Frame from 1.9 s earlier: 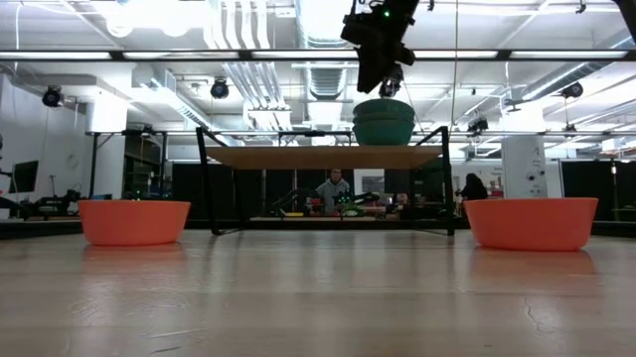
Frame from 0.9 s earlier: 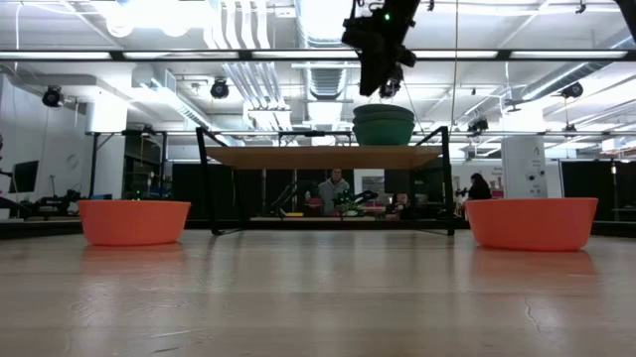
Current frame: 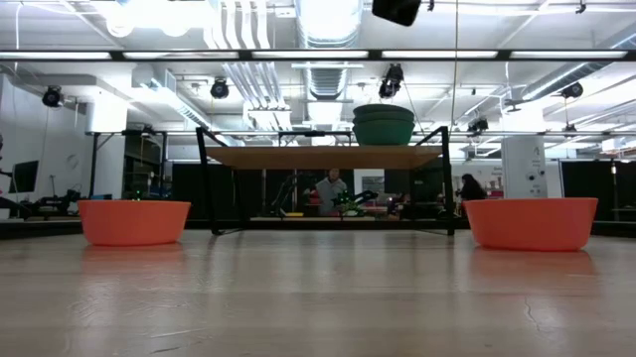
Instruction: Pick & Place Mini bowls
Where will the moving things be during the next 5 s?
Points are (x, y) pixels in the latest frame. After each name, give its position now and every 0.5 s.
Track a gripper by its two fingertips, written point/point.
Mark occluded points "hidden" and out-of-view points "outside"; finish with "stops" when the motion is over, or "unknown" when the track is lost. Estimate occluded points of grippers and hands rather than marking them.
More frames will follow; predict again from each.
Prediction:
orange bowl: (531, 224) (531, 224) (531, 224) (531, 224) (512, 194) hidden hidden hidden hidden hidden hidden
robot's right gripper: outside/(384, 14) (495, 60)/(479, 85) (544, 169)/(531, 177) (569, 219)/(557, 222) (525, 161)/(525, 161) outside outside outside outside outside outside

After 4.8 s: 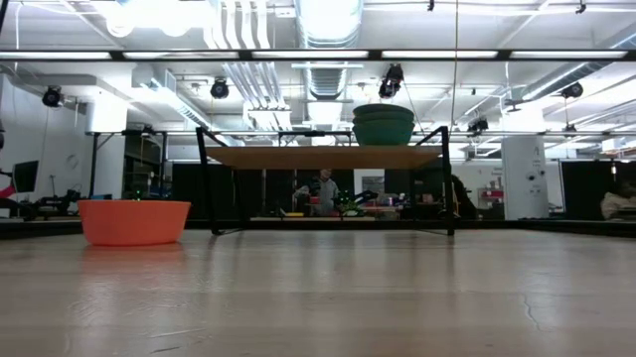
orange bowl: hidden hidden hidden (300, 0) (266, 87) (269, 120) (281, 135) stops
robot's left gripper: outside outside outside outside (272, 73)/(272, 73) (286, 108)/(286, 108) (287, 135)/(287, 135) (289, 132)/(294, 132) (263, 85)/(270, 79) (196, 80)/(202, 70) (149, 144)/(153, 133)

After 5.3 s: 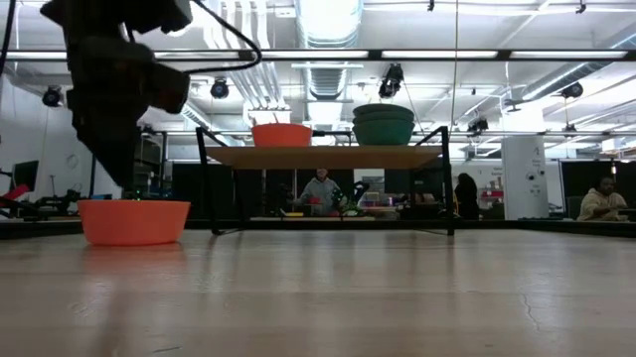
orange bowl: (134, 222) (135, 222) (136, 221) (137, 221) (131, 221) (179, 141) (251, 41) (277, 72) (282, 113) (281, 124) (280, 125)
robot's left gripper: (125, 179)/(128, 171) (108, 206)/(111, 200) (140, 183)/(142, 175) (132, 193)/(132, 190) (125, 214)/(124, 214) (170, 140)/(170, 140) outside (282, 59)/(282, 59) (285, 111)/(285, 111) (286, 116)/(286, 116) (278, 113)/(280, 114)

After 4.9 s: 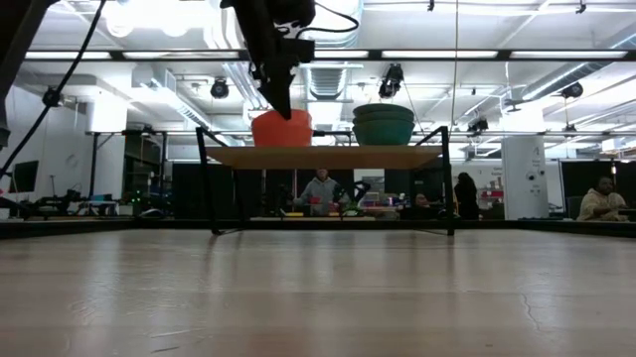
orange bowl: hidden hidden hidden hidden hidden hidden hidden (141, 34) (214, 32) (275, 45) (282, 81)
robot's left gripper: (283, 116)/(285, 116) (270, 68)/(275, 63) (210, 20)/(210, 6) (12, 61)/outside outside outside outside (54, 134)/(54, 134) (230, 54)/(230, 54) (252, 62)/(252, 62) (256, 96)/(256, 96)

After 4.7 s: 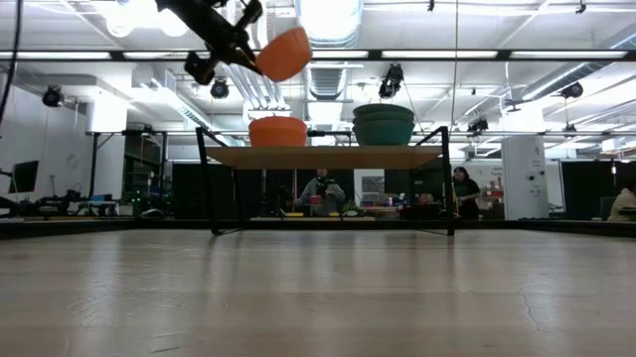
orange bowl: (284, 55) (280, 98) (275, 115) (276, 129) stops
robot's left gripper: (263, 69)/(263, 69) (256, 101)/(256, 101) (251, 116)/(251, 116) (250, 120)/(255, 118) (249, 113)/(256, 110) (269, 81)/(269, 81) outside outside outside (193, 0)/(193, 0) (180, 32)/(180, 32)
robot's right gripper: outside outside outside outside outside outside outside outside outside outside (454, 42)/(454, 42)

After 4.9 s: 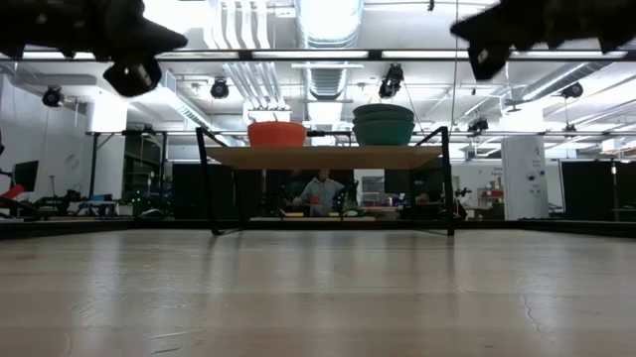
robot's left gripper: (181, 35)/(181, 35) (166, 26)/(166, 26) (148, 25)/(148, 25) (144, 60)/(144, 60) stops
robot's right gripper: (450, 27)/(450, 27) (467, 48)/(467, 48) (483, 63)/(483, 63) (488, 75)/(488, 76) (490, 89)/(490, 89) stops

